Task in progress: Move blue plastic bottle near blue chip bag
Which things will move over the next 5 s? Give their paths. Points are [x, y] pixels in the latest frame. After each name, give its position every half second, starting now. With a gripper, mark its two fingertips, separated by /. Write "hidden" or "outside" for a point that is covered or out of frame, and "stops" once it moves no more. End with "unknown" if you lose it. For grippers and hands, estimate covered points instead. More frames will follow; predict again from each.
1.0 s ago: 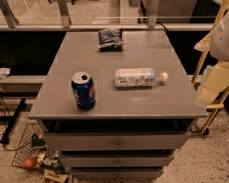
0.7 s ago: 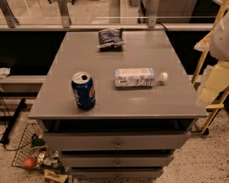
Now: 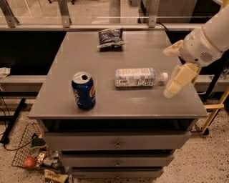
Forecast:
clear plastic bottle with blue label: [139, 77] [139, 77] [139, 77] [141, 75] [143, 73] [146, 68] [151, 57] [148, 55] [145, 43] [146, 32] [142, 29]
robot gripper: [167, 95]/[164, 52] [151, 90]/[149, 52] [140, 89]/[138, 53] [140, 84]/[140, 56] [140, 79]/[141, 59] [141, 73]/[143, 58] [145, 62]/[148, 48] [142, 59]/[146, 46] [138, 47]/[144, 36] [139, 35]/[145, 25] [135, 32]/[141, 23]

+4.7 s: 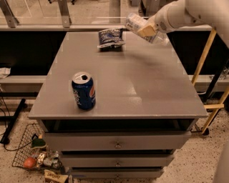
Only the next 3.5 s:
clear plastic bottle with blue label: [145, 30] [140, 29] [136, 31] [134, 34] [133, 36] [132, 36] [132, 38] [144, 34]
robot gripper: [138, 33]/[144, 23] [134, 31]/[139, 23] [130, 33]/[135, 25] [127, 36]/[133, 28] [127, 38]/[132, 30] [126, 38]/[131, 30] [125, 40]/[130, 29] [122, 44]/[127, 26]

